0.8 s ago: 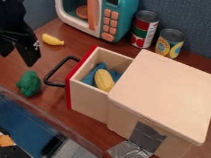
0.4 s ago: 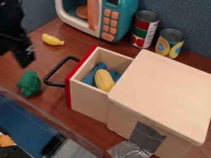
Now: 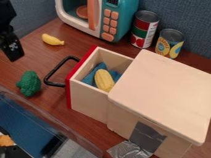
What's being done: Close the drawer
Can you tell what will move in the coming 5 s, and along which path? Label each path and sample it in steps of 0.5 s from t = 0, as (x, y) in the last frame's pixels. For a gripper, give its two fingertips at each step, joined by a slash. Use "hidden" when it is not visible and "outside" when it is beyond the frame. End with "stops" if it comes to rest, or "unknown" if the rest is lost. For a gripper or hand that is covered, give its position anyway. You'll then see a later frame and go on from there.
wooden drawer with red front: (95, 82) (95, 82) (95, 82) (95, 82) (95, 82) (95, 82) (98, 84) (106, 86) (128, 94) (134, 97) (138, 98)
green toy broccoli: (29, 83) (29, 83) (29, 83) (30, 82) (30, 81) (31, 83) (33, 90) (37, 93) (40, 91) stops
yellow toy corn: (105, 81) (105, 81) (105, 81) (105, 81) (105, 81) (105, 81) (108, 82) (116, 85) hidden hidden hidden
blue cloth: (101, 78) (101, 78) (101, 78) (101, 78) (101, 78) (101, 78) (104, 79) (112, 82) hidden hidden hidden
black robot gripper: (17, 59)/(0, 53) (17, 54)/(21, 41) (28, 69)/(38, 52) (32, 70)/(46, 53) (34, 67)/(46, 51) (36, 73)/(47, 56) (45, 84)/(56, 68) (55, 88)/(65, 72) (77, 103)/(88, 86) (84, 106)/(95, 89) (86, 109)/(97, 92)

